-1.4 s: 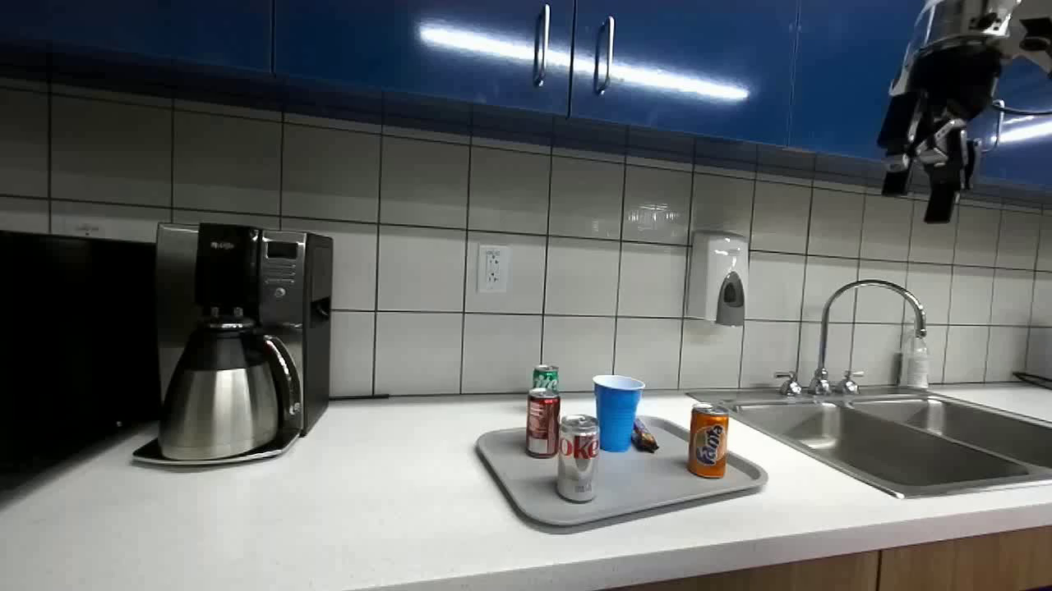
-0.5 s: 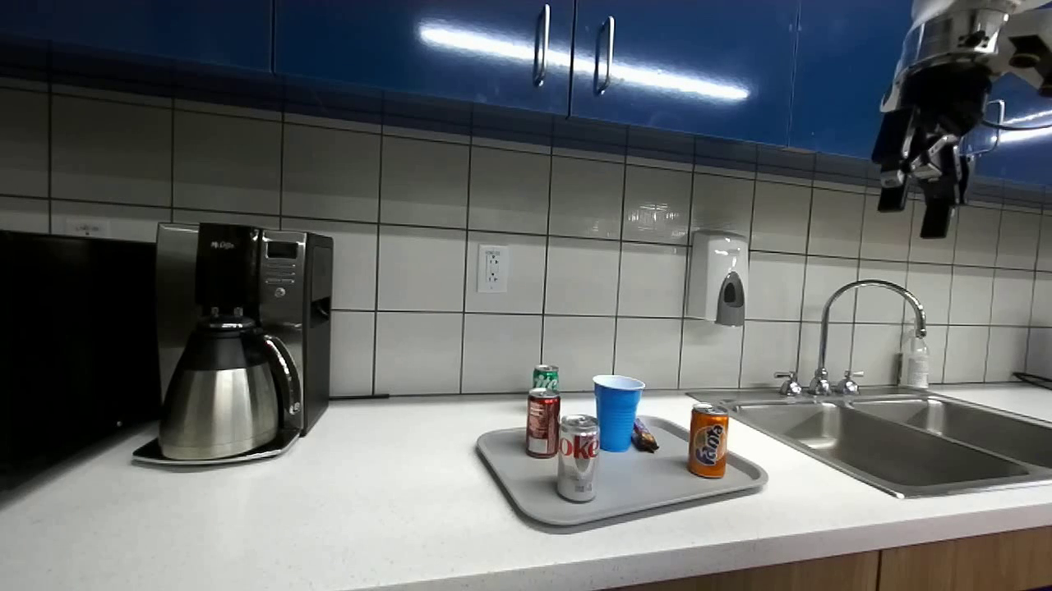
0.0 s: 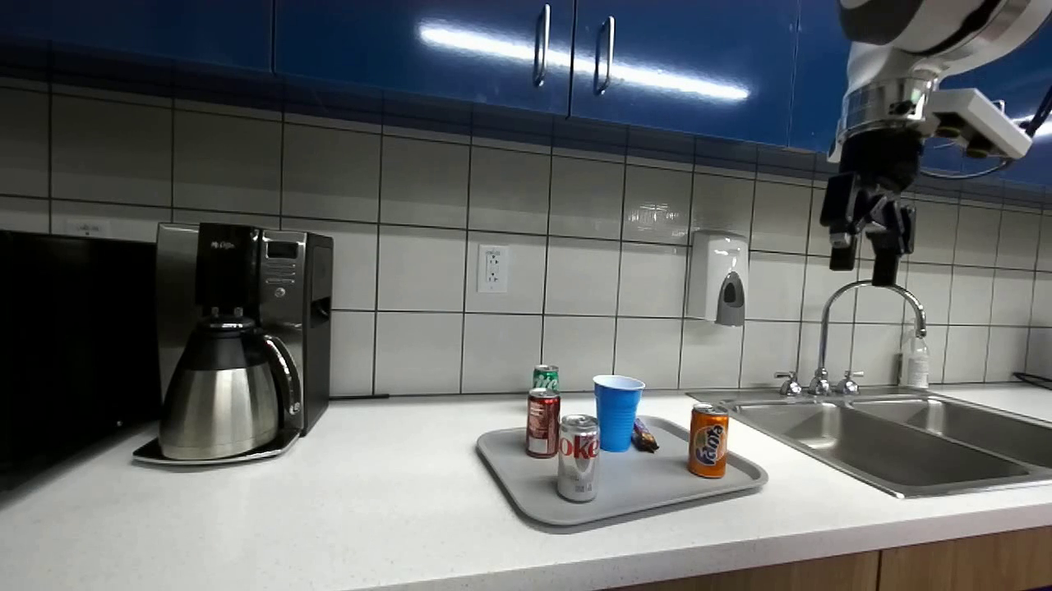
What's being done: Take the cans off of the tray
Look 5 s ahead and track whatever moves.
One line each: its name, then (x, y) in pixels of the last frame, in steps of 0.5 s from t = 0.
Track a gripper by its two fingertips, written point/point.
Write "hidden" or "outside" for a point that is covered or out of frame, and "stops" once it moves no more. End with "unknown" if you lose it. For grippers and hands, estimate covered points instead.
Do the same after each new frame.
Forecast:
gripper: (882, 285)/(847, 271) (822, 323)/(787, 319) (786, 358)/(752, 360) (765, 378)/(733, 382) (750, 396)/(718, 402) (739, 407)/(707, 413) (727, 416)/(694, 423) (726, 426)/(692, 434) (728, 432)/(693, 441) (723, 438)/(700, 444) (733, 428)/(710, 432)

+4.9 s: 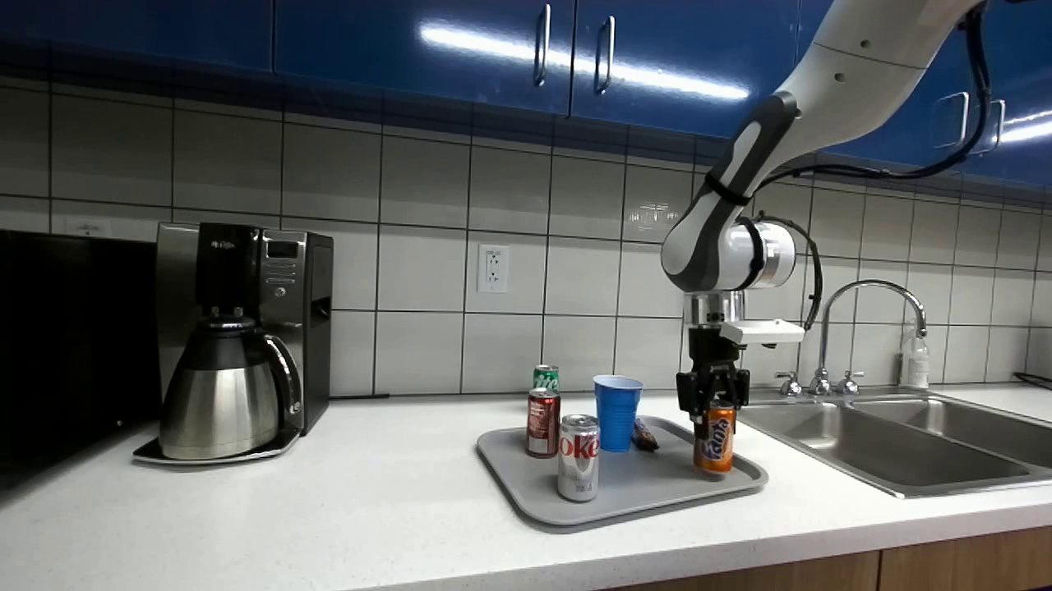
orange Fanta can: (713, 437) (744, 426) (774, 415) (802, 407) (798, 428) (794, 436) (792, 445) stops
gripper: (727, 434)/(704, 440) (760, 402)/(735, 405) (805, 394)/(777, 396) (818, 409)/(790, 411) (814, 429)/(786, 433) (810, 434)/(783, 438) (814, 433)/(777, 438) (813, 417)/(776, 422) (803, 377)/(767, 381) (763, 364)/(729, 366) (717, 364)/(682, 366)

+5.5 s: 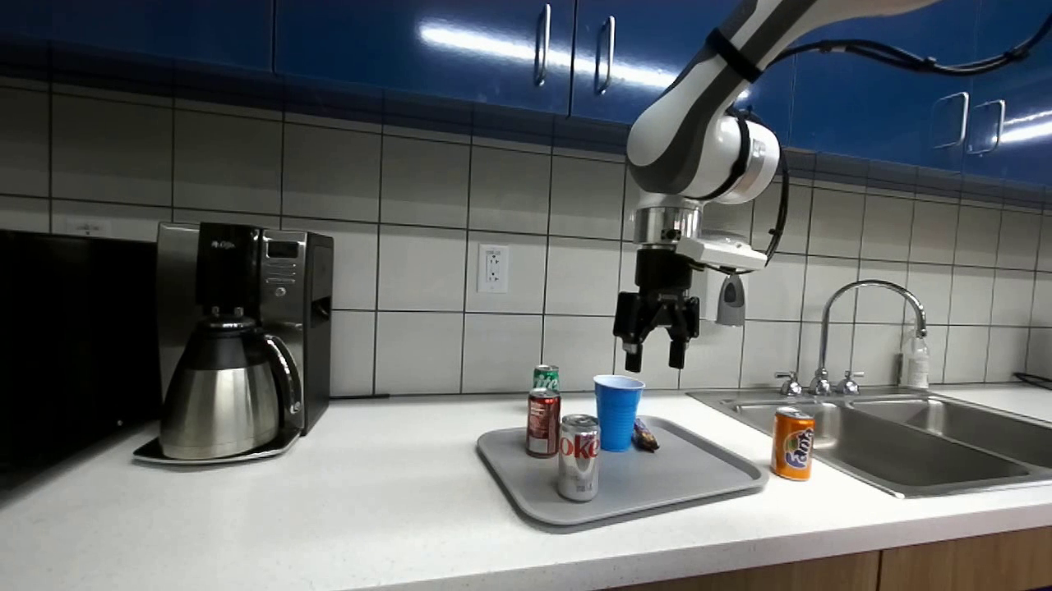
silver Diet Coke can: (577, 458) (577, 458) (577, 458) (577, 458) (577, 458) (577, 458) (577, 458) (577, 458) (578, 458) (572, 452) (538, 431)
gripper: (673, 367)/(636, 372) (665, 369)/(626, 373) (665, 372)/(627, 378) (642, 379)/(605, 388) (617, 392)/(579, 404) (605, 406)/(566, 422) (604, 421)/(566, 440) (602, 435)/(565, 457) (596, 445)/(567, 462) (591, 444)/(565, 459) (556, 420)/(530, 434)

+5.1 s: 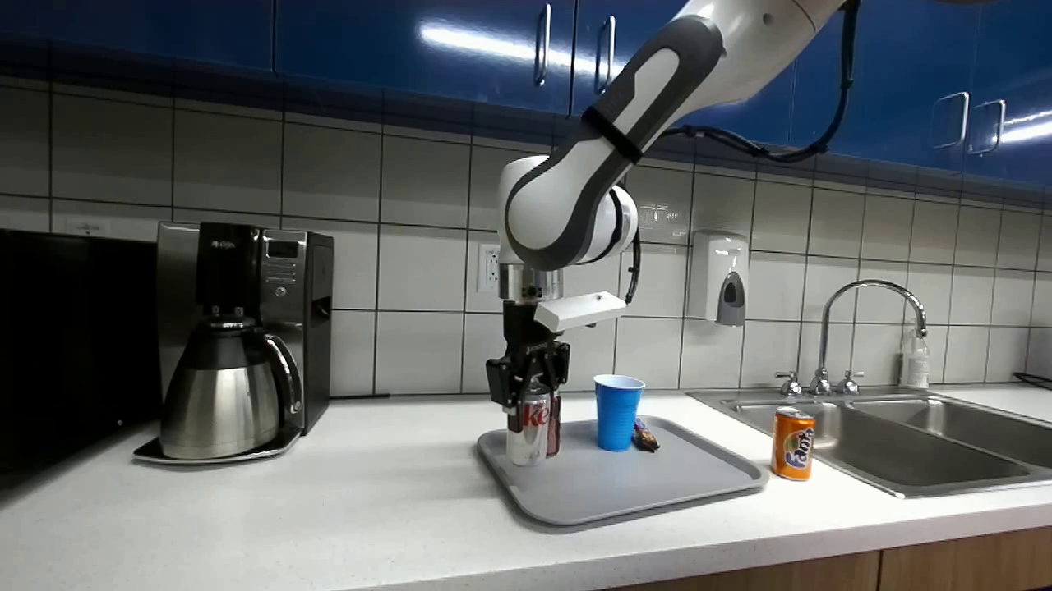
silver Diet Coke can: (528, 425) (493, 432) (471, 449) (468, 468) stops
gripper: (544, 415)/(518, 429) (498, 409)/(470, 424) (489, 439)/(461, 457) (485, 452)/(458, 471) (491, 438)/(452, 465) (487, 408)/(449, 432) (505, 369)/(468, 386) (549, 363)/(513, 377) (566, 377)/(528, 389) (566, 384)/(526, 395) (567, 390)/(527, 401)

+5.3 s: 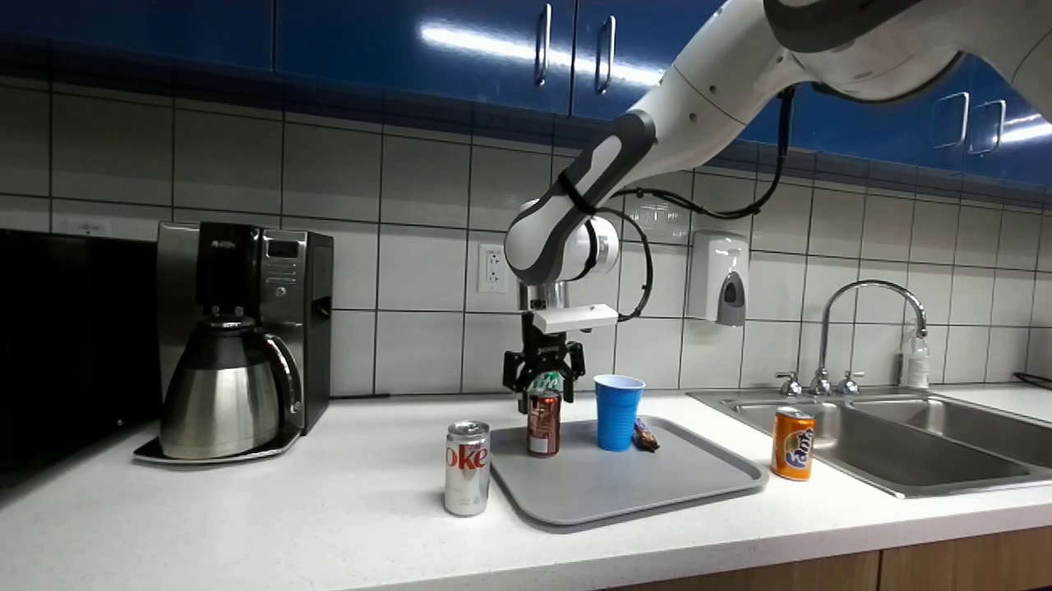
red soda can: (542, 424) (542, 424) (541, 424) (525, 419) (483, 395) (472, 404) (460, 413) (451, 423) (454, 432) stops
gripper: (566, 401)/(527, 413) (565, 412)/(525, 424) (557, 418)/(530, 426) (543, 415)/(516, 424) (495, 387)/(466, 396) (475, 395)/(447, 404) (469, 411)/(442, 421) (467, 417)/(441, 427) (469, 423)/(443, 434) (473, 404)/(436, 419) (477, 370)/(440, 383)

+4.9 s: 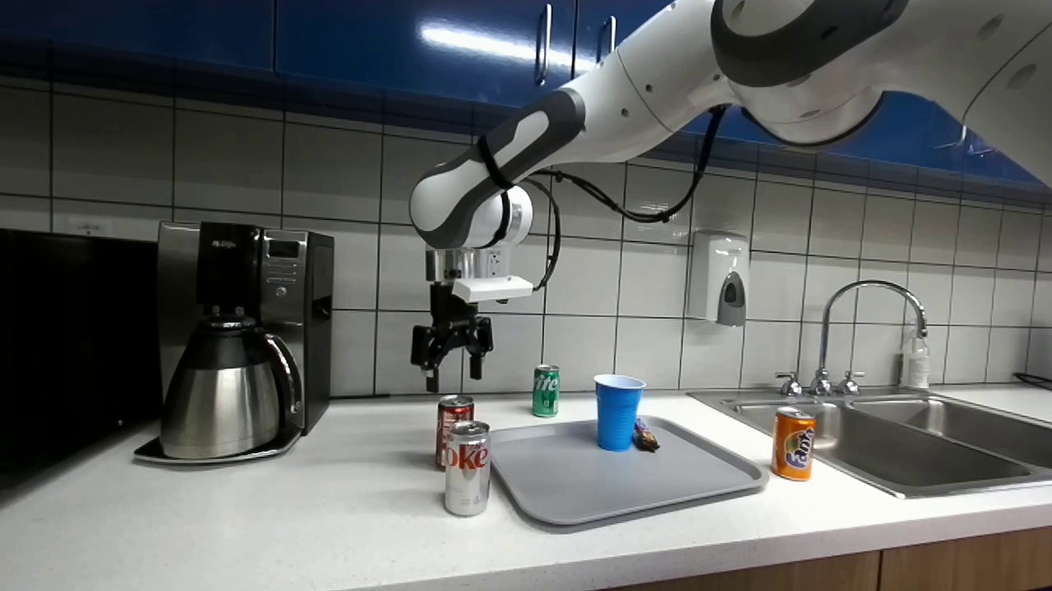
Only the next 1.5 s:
gripper: (474, 379)/(436, 392) (494, 359)/(457, 370) (533, 361)/(498, 373) (582, 378)/(546, 392)

